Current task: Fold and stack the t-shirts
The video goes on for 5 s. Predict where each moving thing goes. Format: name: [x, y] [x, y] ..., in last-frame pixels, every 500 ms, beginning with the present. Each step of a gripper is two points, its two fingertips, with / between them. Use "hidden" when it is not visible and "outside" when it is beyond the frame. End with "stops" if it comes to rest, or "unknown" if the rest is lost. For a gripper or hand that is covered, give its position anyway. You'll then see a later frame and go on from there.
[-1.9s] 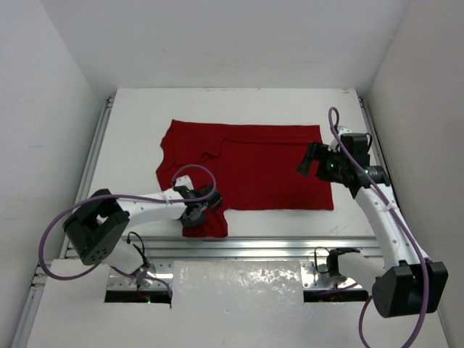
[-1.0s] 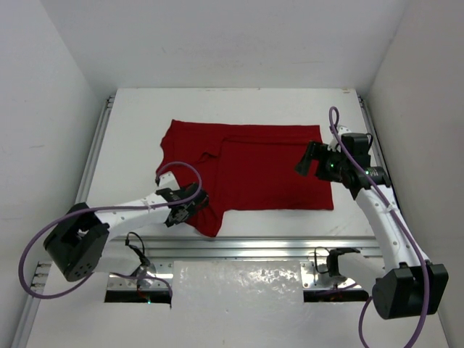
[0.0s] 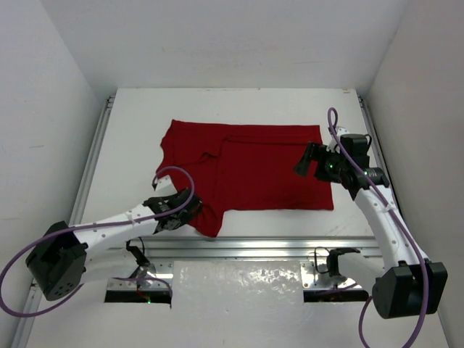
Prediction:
dark red t-shirt: [239, 170] [239, 170] [239, 170] [239, 170] [239, 170] [239, 170] [239, 170] [239, 170] [239, 163] [243, 156] [243, 153]
robot's left gripper: [177, 219]/[184, 216] [174, 220]/[184, 217] [176, 217]/[185, 214] [183, 214]/[183, 214] [183, 215]/[183, 215] [186, 212]/[186, 212] [186, 211]/[186, 211] [182, 208]/[182, 208] [177, 178]/[177, 178] [171, 148]/[171, 148] [172, 132]/[172, 132]
robot's right gripper: [294, 169]/[316, 173] [293, 169]/[315, 173] [293, 169]/[315, 173] [293, 169]/[315, 173] [307, 188]/[329, 198] [320, 202]/[333, 211] [324, 204]/[333, 210] [330, 204]/[330, 204] [332, 179]/[332, 179] [329, 168]/[329, 168] [327, 156]/[327, 156]

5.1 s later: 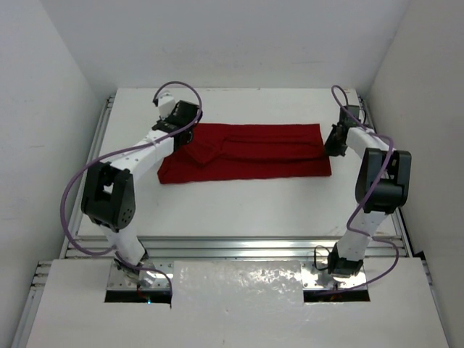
robot's left gripper: [173, 132]/[173, 132] [174, 131]/[174, 131] [174, 125]/[174, 125] [179, 119]/[179, 119] [182, 117]/[182, 117] [162, 123]/[181, 113] [142, 193]/[157, 174] [158, 188]/[171, 174] [165, 173]/[165, 173] [160, 169]/[160, 169] [157, 160]/[157, 160]
robot's right gripper: [327, 153]/[327, 153] [323, 151]/[323, 151] [321, 145]/[323, 146] [322, 140]/[323, 140] [319, 139]/[323, 141] [266, 132]/[278, 131] [210, 152]/[217, 144] [208, 146]/[211, 141] [206, 137]/[206, 137] [215, 127]/[216, 126] [234, 126]/[247, 119]

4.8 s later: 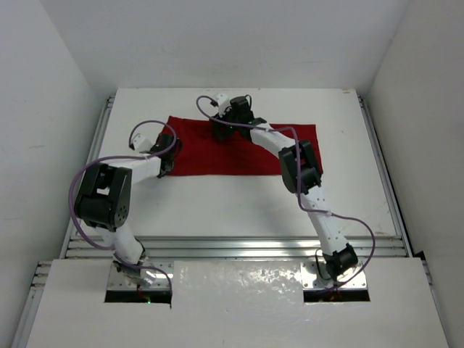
dark red t-shirt: [240, 148] [239, 147] [242, 142] [238, 160] [236, 165] [236, 165] [235, 165] [232, 163] [230, 164] [230, 164] [234, 158]
robot's left gripper: [158, 169]/[158, 169] [158, 152]/[158, 152] [169, 123]/[169, 123] [190, 111]/[195, 108] [186, 109]/[203, 99] [173, 124]/[182, 116] [203, 120]/[205, 119] [206, 112]/[210, 110] [194, 122]/[209, 112] [201, 181]/[222, 173] [205, 210]/[225, 203]
robot's right gripper: [214, 131]/[224, 122] [285, 128]/[301, 127] [282, 150]/[296, 153] [246, 194]/[264, 204] [233, 180]/[253, 187] [241, 158]/[249, 157] [240, 165]/[251, 165] [225, 165]/[237, 168] [242, 142]/[257, 146] [244, 130]/[249, 130] [247, 123]/[256, 124]

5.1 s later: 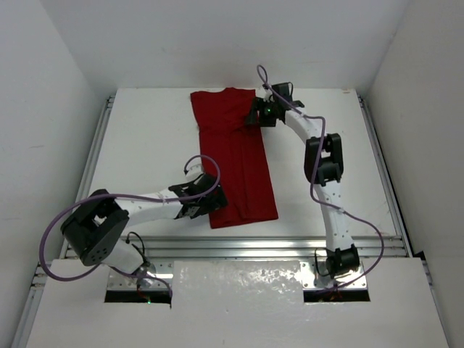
dark red t-shirt: [234, 157] [234, 157] [234, 159] [233, 163] [232, 165] [230, 159] [229, 149] [228, 143] [228, 141] stops
robot's left gripper: [203, 211]/[224, 204] [210, 221]/[225, 218] [220, 230]/[220, 230] [217, 233]/[217, 233] [208, 241]/[208, 241] [205, 199]/[205, 199] [205, 158]/[205, 158] [201, 145]/[201, 145] [203, 137]/[203, 137] [201, 137]/[203, 137] [182, 135]/[203, 127]
robot's right gripper: [245, 122]/[258, 124] [265, 155]/[281, 156] [267, 212]/[279, 214] [274, 220]/[274, 221] [274, 225]/[274, 225] [268, 192]/[268, 192] [260, 154]/[260, 154] [258, 141]/[258, 141] [259, 136]/[259, 136] [256, 129]/[263, 131] [250, 132]/[255, 132]

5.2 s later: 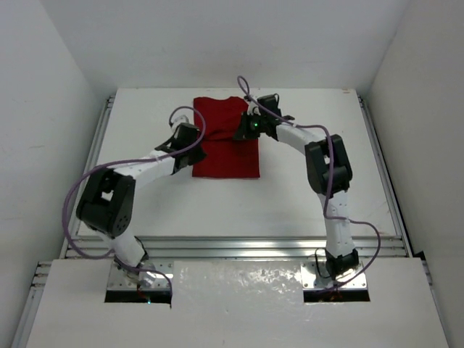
dark red t-shirt: [226, 138] [226, 136] [226, 134] [226, 134] [226, 134] [236, 159] [239, 174] [239, 181] [239, 181] [239, 172] [239, 162]
robot's left gripper: [203, 155]/[203, 155] [211, 163]/[211, 163] [208, 169]/[208, 169] [188, 167]/[193, 165] [195, 169]/[195, 169] [203, 188]/[203, 188] [206, 220]/[206, 220] [205, 220]/[205, 220] [206, 219]/[206, 219] [207, 197]/[207, 197] [206, 161]/[206, 161]
robot's right gripper: [234, 137]/[234, 137] [234, 125]/[235, 125] [240, 128]/[251, 128] [255, 169]/[270, 170] [251, 164]/[258, 165] [265, 190]/[265, 190] [276, 213]/[284, 215] [272, 225]/[279, 226] [275, 227]/[275, 227] [273, 202]/[273, 202] [270, 164]/[270, 164]

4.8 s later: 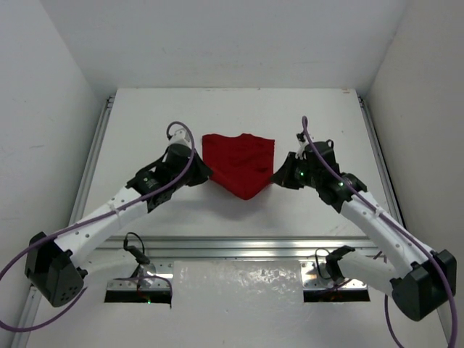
dark red t-shirt: [239, 163] [239, 160] [239, 154] [238, 145] [238, 138] [238, 138] [238, 135] [238, 134] [238, 134] [238, 138] [243, 156]
robot's left gripper: [210, 171]/[210, 171] [208, 154]/[208, 154] [212, 140]/[212, 140] [209, 127]/[209, 127] [208, 120]/[208, 120] [209, 115]/[209, 115] [212, 115]/[212, 115] [197, 107]/[214, 98] [213, 141]/[218, 139] [216, 149]/[216, 149] [217, 162]/[217, 162]
robot's right gripper: [271, 178]/[271, 178] [273, 152]/[273, 152] [269, 136]/[269, 136] [270, 125]/[270, 125] [266, 108]/[266, 108] [265, 115]/[265, 115] [266, 115]/[266, 115] [261, 110]/[279, 115] [257, 144]/[257, 144] [245, 127]/[245, 127] [251, 165]/[251, 165]

